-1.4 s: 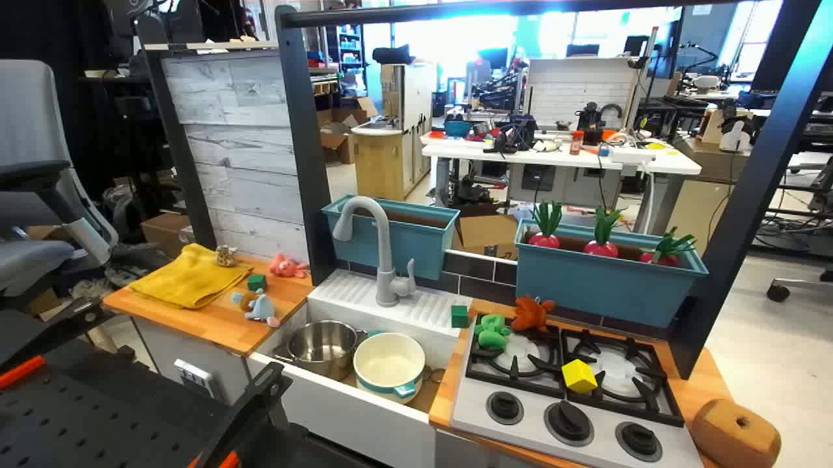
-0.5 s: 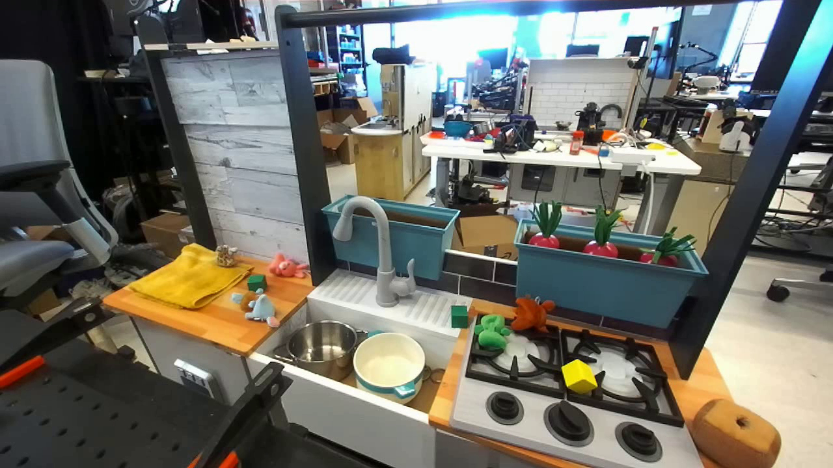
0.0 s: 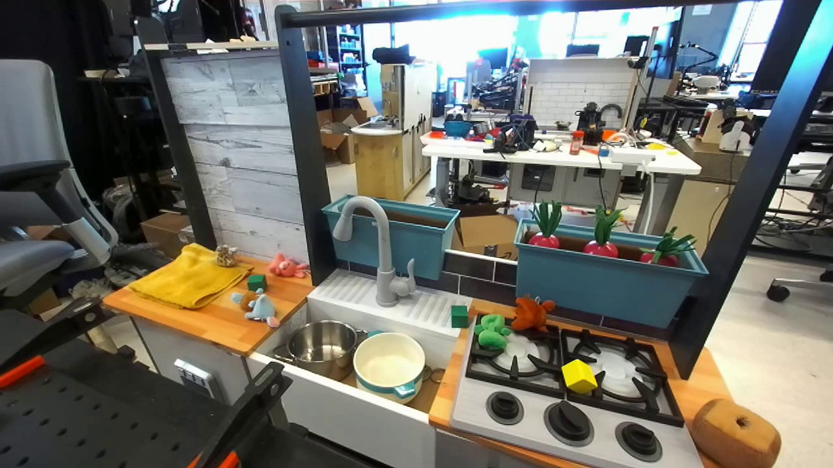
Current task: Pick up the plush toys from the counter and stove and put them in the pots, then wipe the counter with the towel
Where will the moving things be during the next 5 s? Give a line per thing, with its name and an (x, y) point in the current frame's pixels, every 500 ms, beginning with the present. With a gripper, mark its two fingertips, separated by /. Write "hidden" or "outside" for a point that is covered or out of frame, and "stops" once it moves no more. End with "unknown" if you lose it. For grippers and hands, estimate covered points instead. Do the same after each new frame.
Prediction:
light blue plush toy: (258, 307) (258, 307) (258, 307) (258, 307) (258, 307) (261, 307) (280, 315) (303, 325) (327, 346) stops
gripper: (142, 15)/outside (230, 112)/(186, 99) (259, 187)/(223, 175) (252, 209)/(217, 196) (273, 304)/(244, 292) (272, 304)/(253, 298) (276, 300)/(271, 298) (306, 311)/(302, 308) (321, 315)/(311, 308) (284, 273)/(260, 258) (272, 272)/(245, 255)

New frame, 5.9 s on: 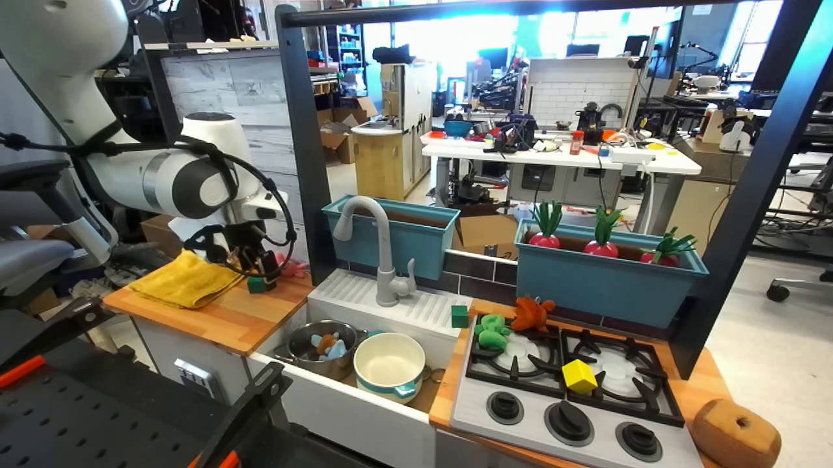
green cube: (258, 283) (260, 285) (290, 296) (319, 308) (316, 323) (312, 339) (310, 352) stops
pink plush toy: (288, 268) (288, 268) (288, 268) (288, 268) (288, 268) (288, 268) (288, 268) (287, 269) (276, 281) (340, 317) (405, 347)
gripper: (271, 289)/(249, 271) (272, 290)/(258, 279) (278, 296)/(270, 288) (333, 313)/(326, 305) (309, 305)/(297, 286) (271, 264)/(247, 246) (282, 266)/(255, 255) (291, 272)/(274, 267) (278, 288)/(271, 285) (319, 325)/(314, 321) (409, 346)/(399, 332)

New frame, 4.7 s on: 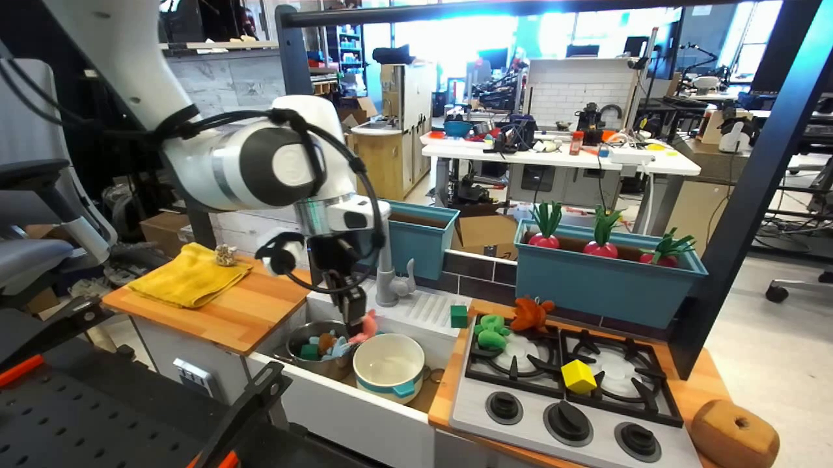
pink plush toy: (362, 329) (421, 355) (384, 372) stops
spotted leopard plush toy: (226, 256) (226, 256) (226, 256) hidden (226, 256) (226, 256) (226, 257) (225, 257) (237, 256) (265, 261) (342, 288)
gripper: (358, 337)/(353, 331) (405, 335)/(391, 316) (373, 312)/(348, 284) (298, 297)/(267, 275) (245, 265)/(210, 248) (246, 248)/(212, 232) (243, 248)/(213, 235) (240, 260)/(227, 254) (252, 263)/(244, 259) (275, 264)/(268, 258) (365, 295)/(357, 288)

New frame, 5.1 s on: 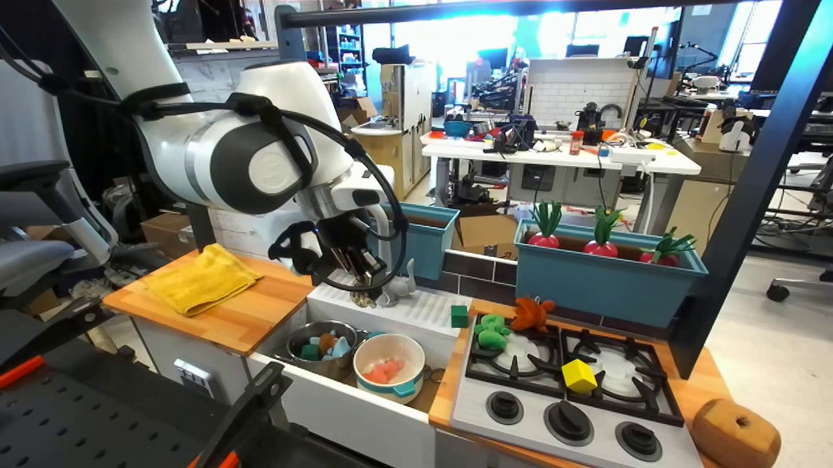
spotted leopard plush toy: (363, 295) (384, 345) (397, 348) stops
gripper: (378, 297)/(370, 291) (398, 289)/(377, 273) (455, 289)/(422, 266) (469, 301)/(437, 277) (461, 306)/(432, 280) (462, 307)/(434, 281) (455, 304)/(430, 272) (451, 292)/(428, 256) (468, 307)/(440, 271) (458, 315)/(436, 283) (474, 326)/(452, 294)

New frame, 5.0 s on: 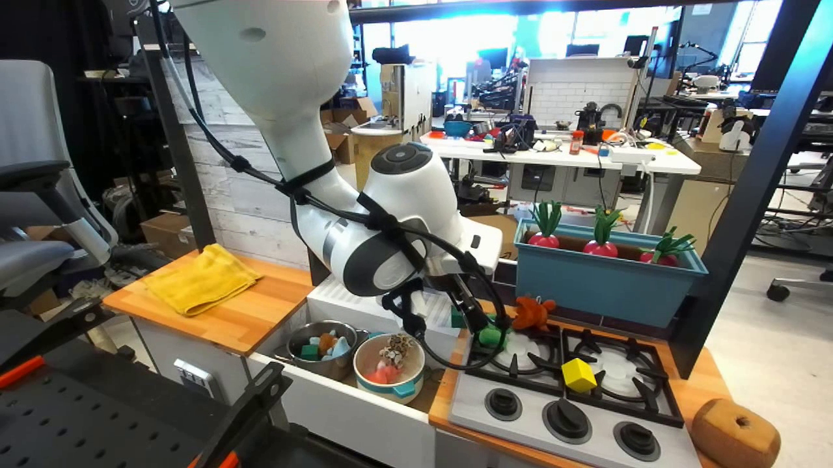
green cube: (459, 316) (456, 314) (442, 313) (394, 319) (359, 325) (389, 342) (405, 376) stops
orange-brown plush toy: (531, 315) (531, 315) (531, 315) (531, 315) (531, 315) (531, 315) (531, 315) (531, 315) (531, 315) (518, 311) (495, 305)
gripper: (474, 326)/(452, 294) (466, 320)/(456, 305) (458, 320)/(447, 306) (391, 325)/(380, 313) (370, 328)/(357, 317) (398, 330)/(382, 315) (470, 313)/(438, 288) (509, 268)/(475, 242) (503, 292)/(472, 264) (521, 313)/(495, 287) (534, 311)/(518, 298)

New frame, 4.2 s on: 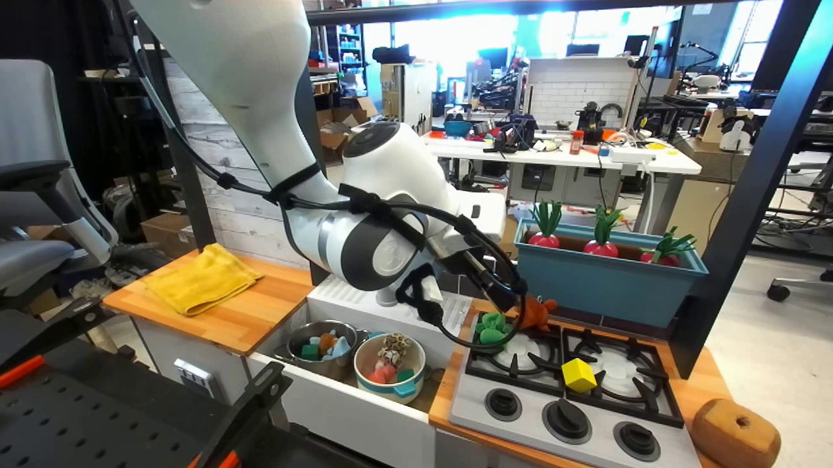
orange-brown plush toy: (531, 315) (509, 309) (486, 303) (455, 298) (389, 301) (323, 304) (321, 341) stops
gripper: (507, 307)/(477, 278) (531, 314)/(505, 291) (530, 311)/(521, 304) (435, 284)/(429, 280) (323, 271)/(316, 268) (314, 291)/(306, 287) (333, 287)/(309, 276) (449, 286)/(418, 269) (486, 307)/(463, 290) (497, 330)/(467, 301) (480, 324)/(464, 309)

